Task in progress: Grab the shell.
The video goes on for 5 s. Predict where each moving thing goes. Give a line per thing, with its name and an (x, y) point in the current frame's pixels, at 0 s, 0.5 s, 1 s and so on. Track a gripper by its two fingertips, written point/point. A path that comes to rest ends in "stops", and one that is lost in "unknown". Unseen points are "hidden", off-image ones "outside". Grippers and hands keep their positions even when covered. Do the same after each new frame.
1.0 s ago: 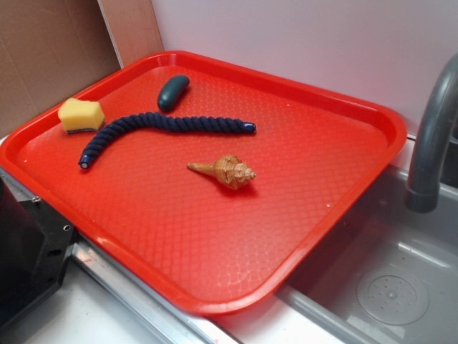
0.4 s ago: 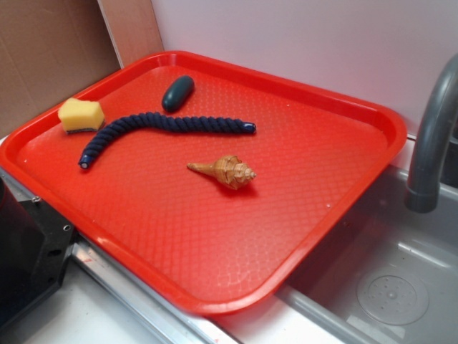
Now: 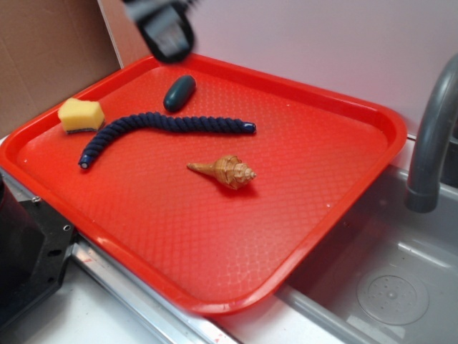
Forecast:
tan spiral seashell: (227, 171) (227, 171) (227, 171) (229, 182) (231, 193) (230, 198) (229, 203) (228, 205) (228, 205) (229, 215) (223, 227)
robot's right gripper: (183, 34)/(192, 72) (231, 107)/(222, 150) (237, 139)/(226, 182) (232, 184)/(220, 228) (224, 197)/(215, 230) (174, 172)/(173, 185) (200, 65)/(203, 83) (237, 134)/(228, 184) (222, 151)/(215, 198) (238, 205)/(227, 256) (234, 228)/(227, 274)

